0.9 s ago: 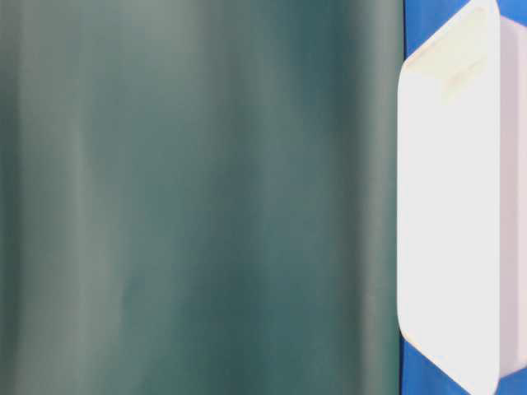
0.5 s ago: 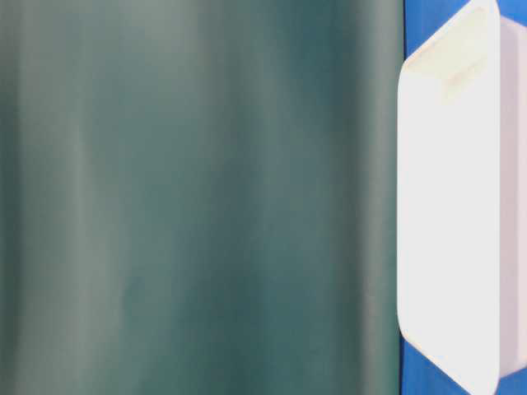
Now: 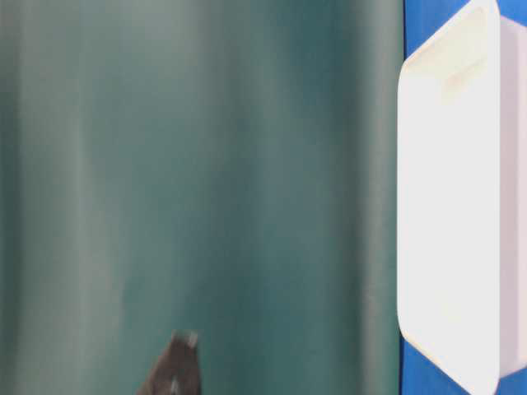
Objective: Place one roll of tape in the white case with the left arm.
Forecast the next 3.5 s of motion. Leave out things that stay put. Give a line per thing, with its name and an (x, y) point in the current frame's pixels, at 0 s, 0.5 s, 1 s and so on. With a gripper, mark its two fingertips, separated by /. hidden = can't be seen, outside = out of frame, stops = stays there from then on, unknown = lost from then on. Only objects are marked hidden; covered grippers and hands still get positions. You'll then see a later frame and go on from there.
red tape roll: hidden hidden hidden hidden hidden (436, 201) (461, 202) (477, 203)
black robot gripper: (177, 335)/(194, 337) (390, 220)/(423, 246) outside outside outside (451, 193)/(459, 197) (474, 193)/(482, 199) (406, 200)/(413, 206)

